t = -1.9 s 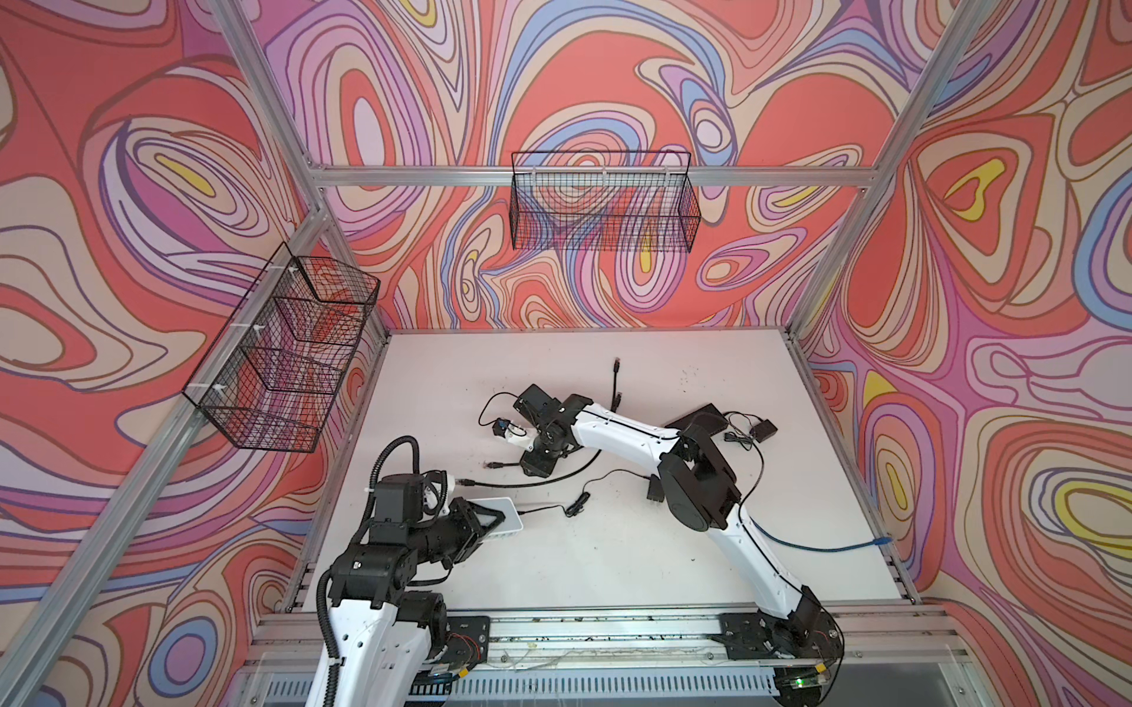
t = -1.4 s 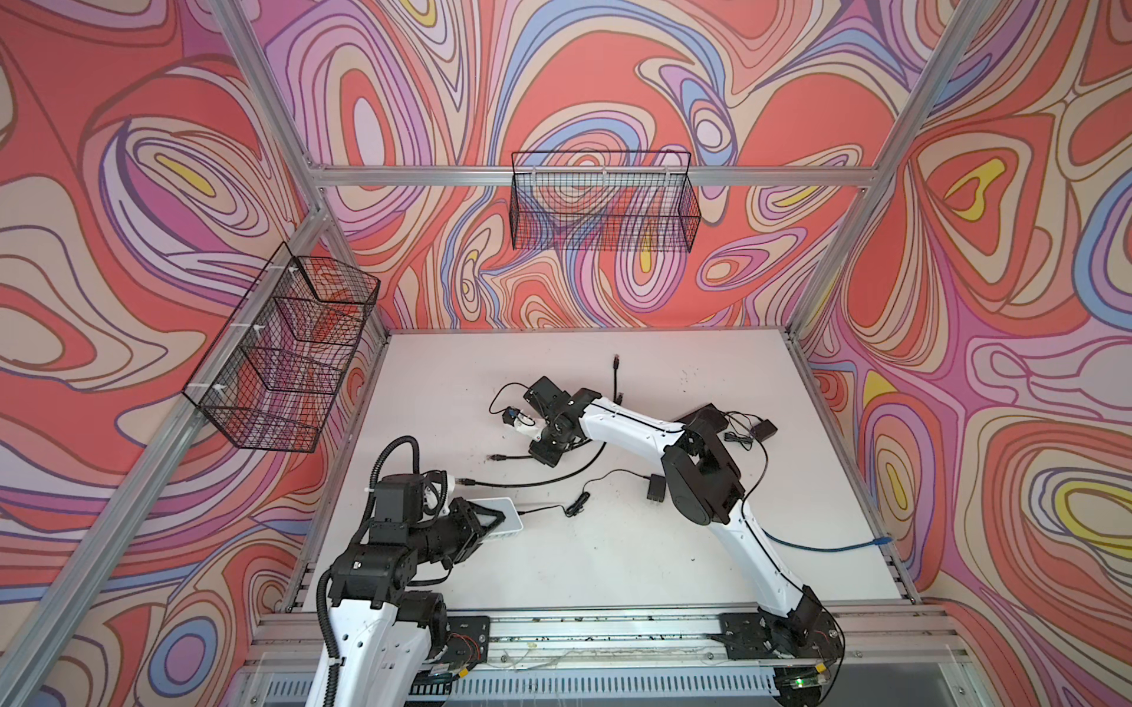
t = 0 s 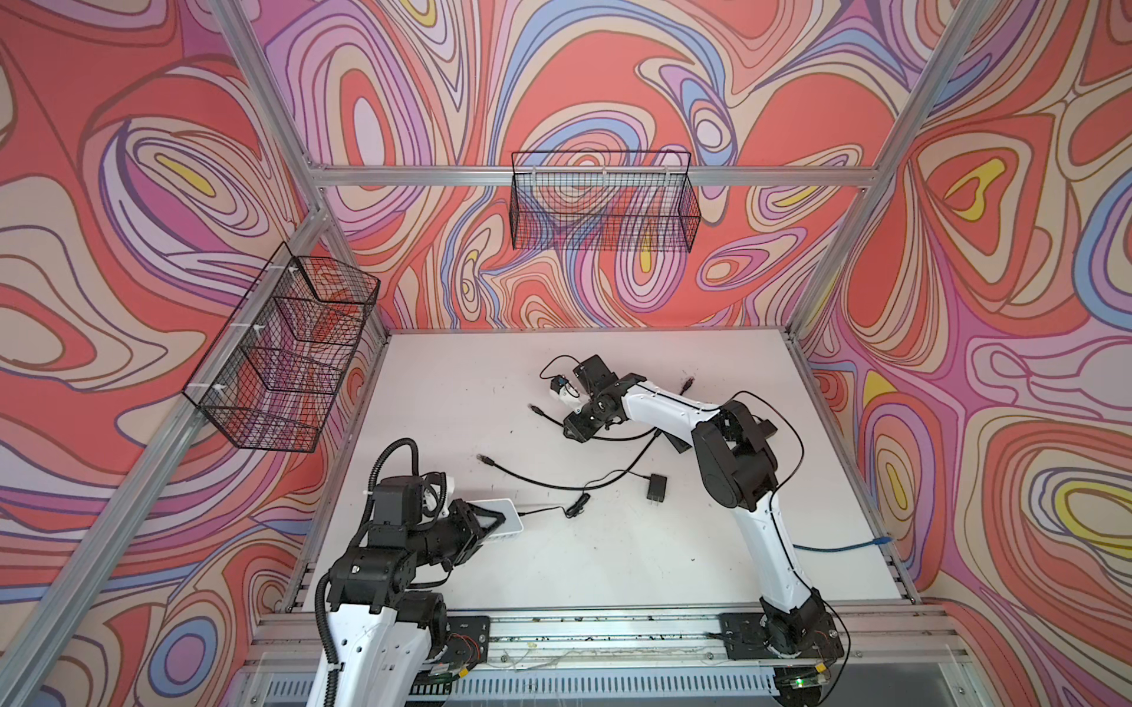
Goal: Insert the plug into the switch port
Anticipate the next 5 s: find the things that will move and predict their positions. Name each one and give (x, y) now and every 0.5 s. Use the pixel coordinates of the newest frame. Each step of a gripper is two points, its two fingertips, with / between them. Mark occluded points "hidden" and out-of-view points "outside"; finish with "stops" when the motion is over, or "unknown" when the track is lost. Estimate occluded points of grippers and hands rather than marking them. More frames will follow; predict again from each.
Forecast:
white network switch: (495, 518) (492, 526) (490, 534) (488, 539) (484, 544) (482, 547) (480, 551) (479, 556) (478, 561) (478, 562) (479, 546)
black ethernet cable: (585, 488) (585, 488) (585, 488) (585, 488) (585, 488) (585, 488) (585, 488) (585, 488) (585, 488) (585, 486) (598, 452)
robot's left gripper: (497, 526)/(503, 518) (494, 535)/(500, 527) (492, 541)/(498, 533) (491, 548)/(497, 541) (488, 551)/(494, 544) (488, 552)/(494, 545) (486, 564)/(491, 558) (484, 567)/(490, 560) (484, 567)/(490, 560) (484, 567)/(490, 560) (486, 551)/(490, 545)
robot's right gripper: (566, 435)/(576, 425) (538, 452)/(549, 438) (512, 462)/(521, 449) (495, 473)/(504, 461) (494, 471)/(501, 461) (496, 471)/(503, 461) (494, 472)/(501, 463) (490, 469)/(494, 463) (489, 467)/(492, 464) (492, 467)/(492, 466) (511, 411)/(511, 410)

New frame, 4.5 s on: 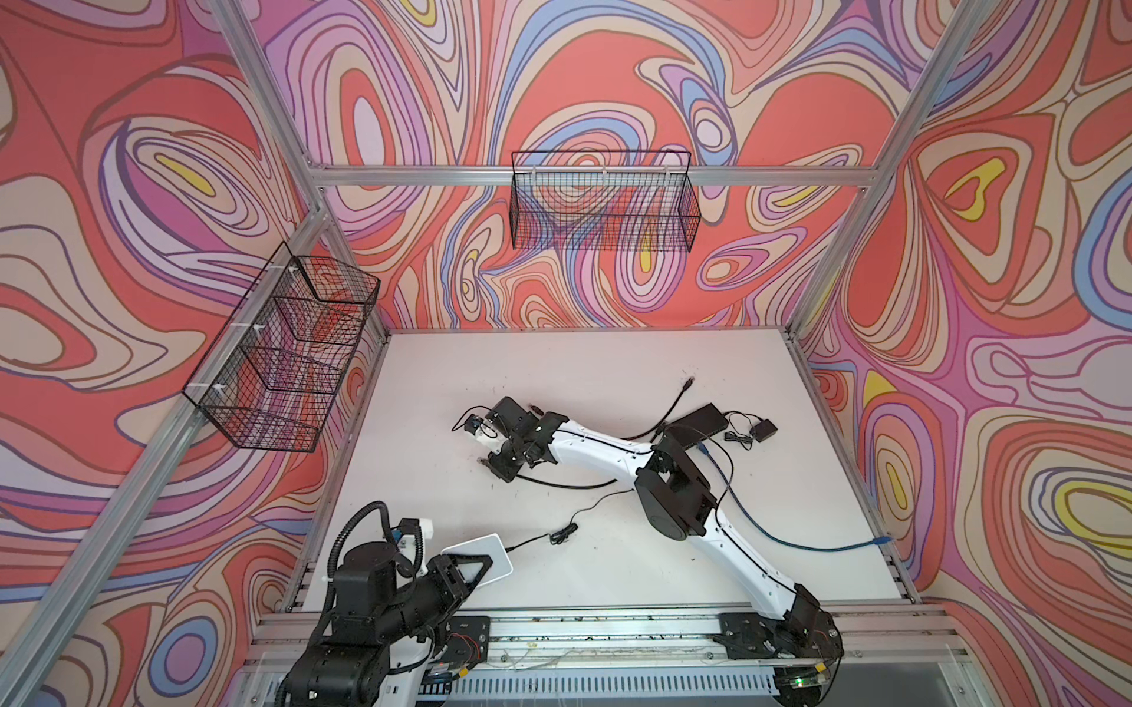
white network switch: (478, 562) (479, 546) (486, 516) (483, 485) (479, 454) (478, 438) (475, 433) stops
black ethernet cable: (585, 486) (598, 452) (612, 454) (606, 478) (600, 501) (597, 511) (593, 513) (591, 514) stops
black power adapter: hidden (649, 490) (649, 490) (642, 487) (634, 484) (630, 481) (623, 480) stops
robot's left gripper: (484, 567)/(490, 560) (486, 551)/(490, 545) (492, 519)/(496, 513) (490, 474)/(493, 467) (485, 453)/(487, 445) (486, 442)/(488, 435) (484, 433)/(484, 427) stops
robot's right gripper: (492, 467)/(492, 466) (511, 411)/(511, 410) (542, 406)/(542, 405) (558, 456)/(558, 455) (536, 467)/(536, 466) (520, 459)/(520, 459) (513, 459)/(513, 459) (509, 459)/(509, 459) (500, 463)/(501, 463) stops

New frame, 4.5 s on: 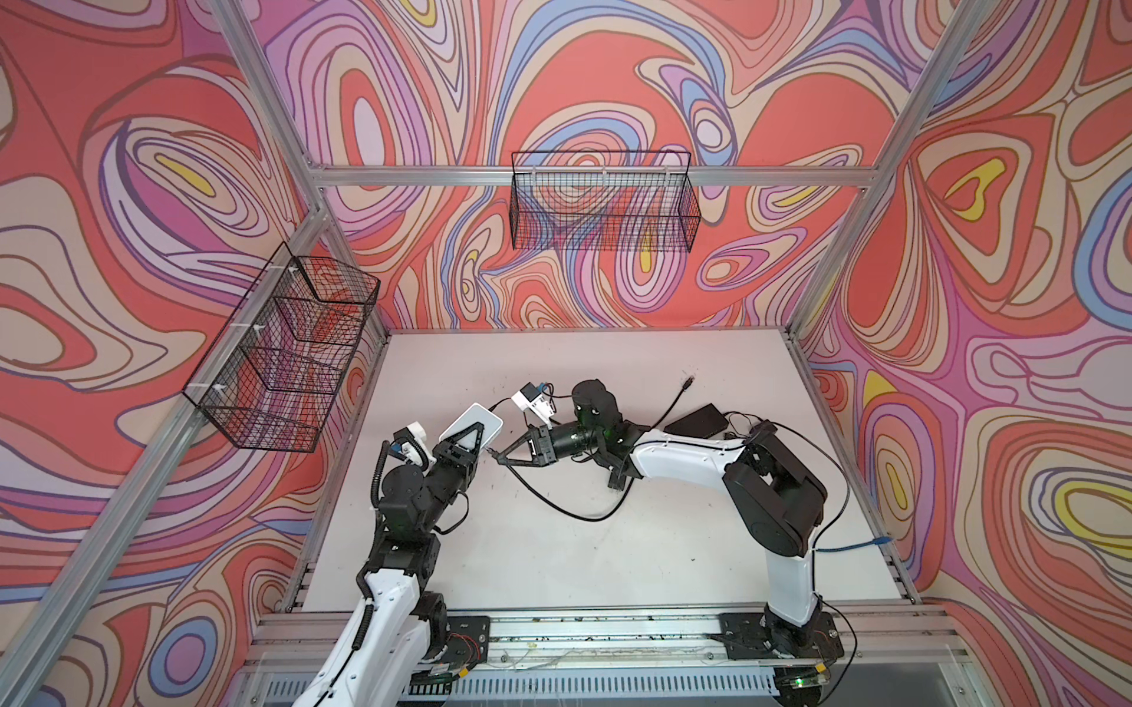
white network switch: (472, 430) (474, 426) (476, 424) (478, 423) (479, 422) (483, 420) (492, 415) (511, 407) (545, 399) (552, 405) (561, 400)
black ethernet cable: (585, 518) (584, 518) (584, 518) (585, 519) (585, 520) (587, 516) (592, 513) (601, 513) (615, 509) (631, 497) (638, 508)
robot's left gripper: (481, 431)/(482, 426) (483, 426)/(484, 421) (486, 425)/(486, 419) (488, 426)/(488, 420) (490, 425)/(490, 419) (493, 423)/(493, 418) (501, 416)/(501, 411) (523, 410)/(523, 405) (556, 403)/(556, 399) (563, 408)/(563, 404) (575, 403)/(576, 398)
robot's right gripper: (498, 460)/(498, 460) (496, 458)/(496, 458) (498, 456)/(499, 456) (501, 456)/(502, 456) (503, 457)/(503, 457) (504, 457)/(504, 457) (511, 448)/(512, 448) (530, 442)/(530, 443) (550, 442)/(551, 443) (575, 415)/(576, 415) (585, 433)/(585, 433)

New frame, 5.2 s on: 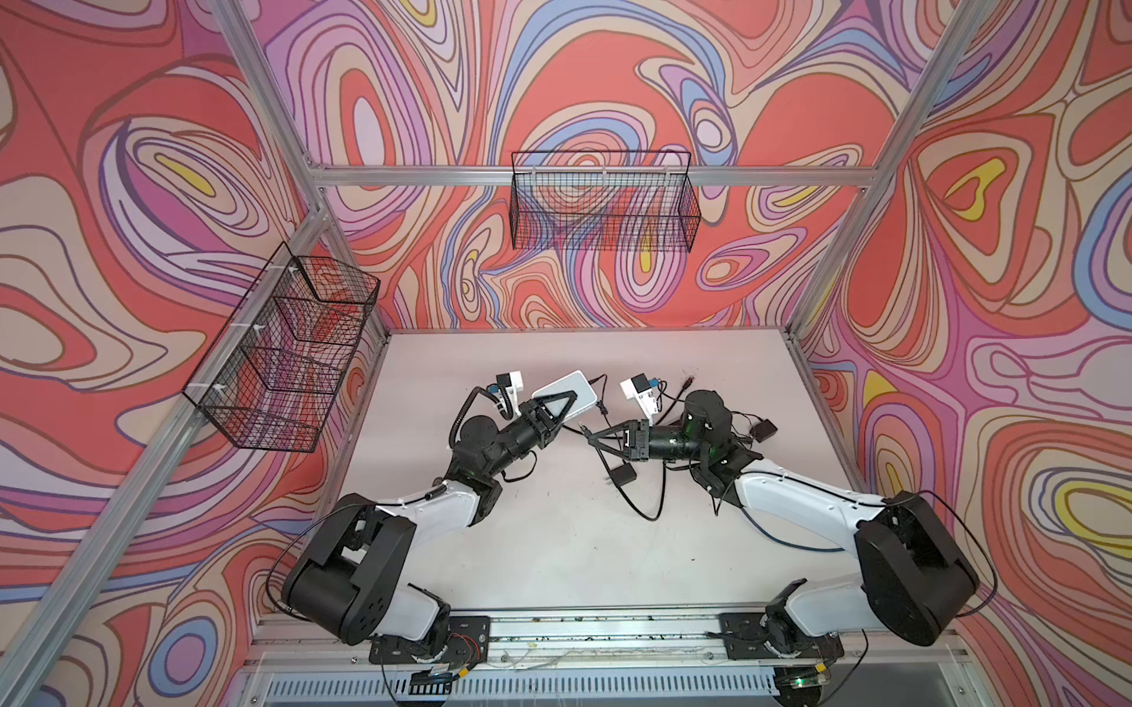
robot's left gripper: (575, 400)/(576, 396) (586, 399)/(587, 395) (586, 400)/(587, 396) (588, 401)/(589, 397) (588, 401)/(589, 397) (588, 401)/(589, 397) (588, 403)/(589, 399) (590, 403)/(591, 399) (588, 406)/(589, 403) (588, 410)/(589, 406) (587, 421)/(590, 417)

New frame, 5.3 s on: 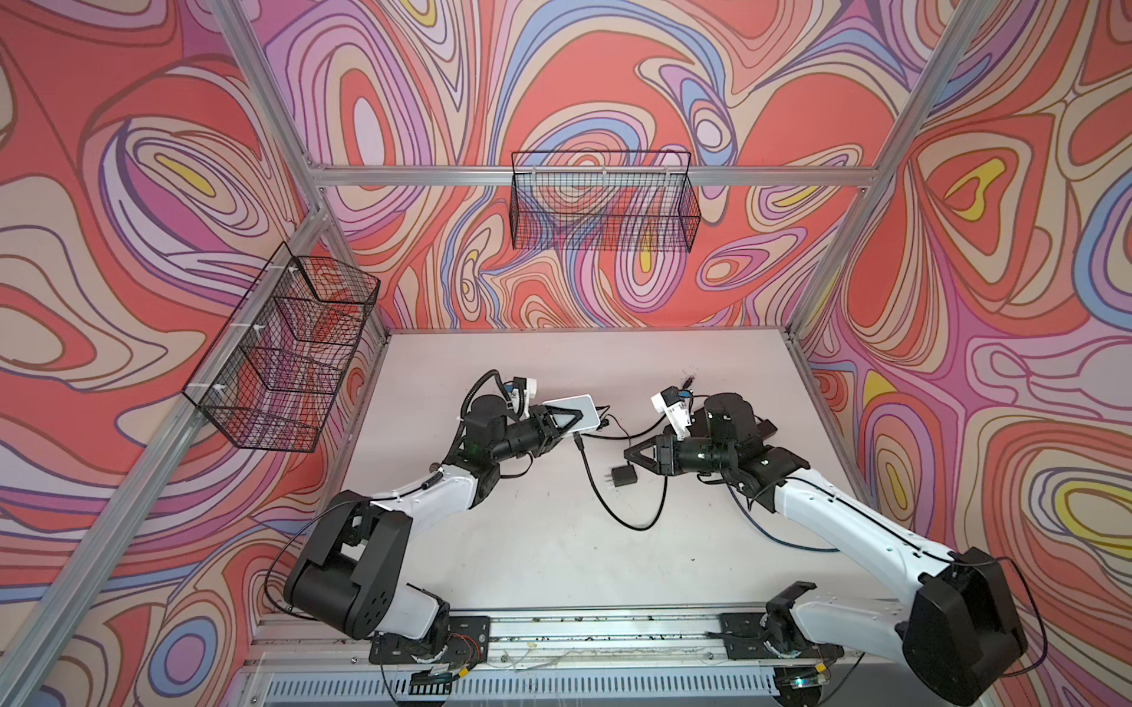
white network switch: (571, 415) (545, 446) (534, 457) (531, 458) (529, 460) (529, 460) (529, 460) (529, 461) (533, 451) (538, 438) (564, 415)
black ethernet cable: (628, 525) (608, 561) (601, 572) (598, 574) (596, 576) (596, 576) (596, 576) (595, 578) (597, 572) (601, 564) (615, 544)
black ethernet cable: (617, 438) (617, 438) (617, 438) (617, 438) (617, 438) (617, 438) (617, 440) (633, 440) (652, 456) (670, 475) (670, 500)
robot's left gripper: (579, 421)/(582, 416) (554, 453)/(557, 448) (538, 463)/(541, 458) (537, 464)/(540, 459) (535, 465)/(539, 460) (535, 464)/(538, 459) (535, 464)/(539, 459) (535, 468)/(538, 463) (539, 458)/(542, 454) (546, 442)/(549, 438) (574, 420)/(576, 417)
robot's right gripper: (625, 453)/(632, 452) (616, 409)/(626, 407) (570, 417)/(582, 412) (552, 422)/(564, 417) (538, 420)/(547, 415) (537, 416)/(542, 413) (538, 413)/(539, 413) (550, 422)/(550, 421) (590, 395)/(590, 394) (625, 423)/(625, 422) (621, 444)/(621, 444)

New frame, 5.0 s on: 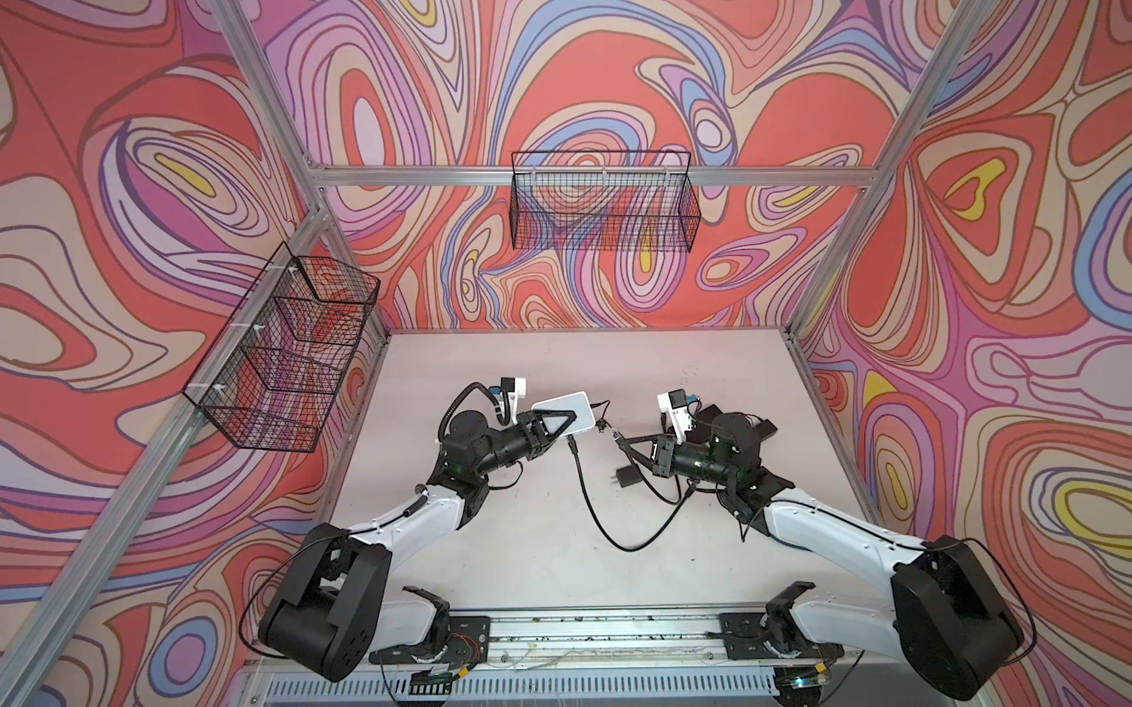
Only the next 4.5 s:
white network switch: (564, 415) (577, 417) (579, 412) (584, 410) (587, 409) (586, 407) (581, 408) (577, 408) stops
black ethernet cable: (615, 544) (624, 546) (628, 545) (634, 540) (637, 536) (637, 533) (637, 531) (637, 529) stops
robot's left gripper: (574, 420)/(576, 417) (585, 421)/(587, 418) (586, 414)/(588, 410) (594, 417)/(596, 413) (597, 413)/(598, 410) (597, 412)/(599, 409) (593, 412)/(594, 408) (589, 414)/(589, 411) (585, 408)/(586, 404) (586, 404)/(586, 401)
robot's right gripper: (621, 444)/(621, 444) (618, 437)/(618, 437) (621, 446)/(621, 446) (618, 442)/(619, 442) (618, 441)/(618, 441) (617, 438)/(617, 438) (613, 434)/(613, 434) (612, 435)/(612, 435) (607, 427)/(607, 427) (608, 424)/(608, 424)

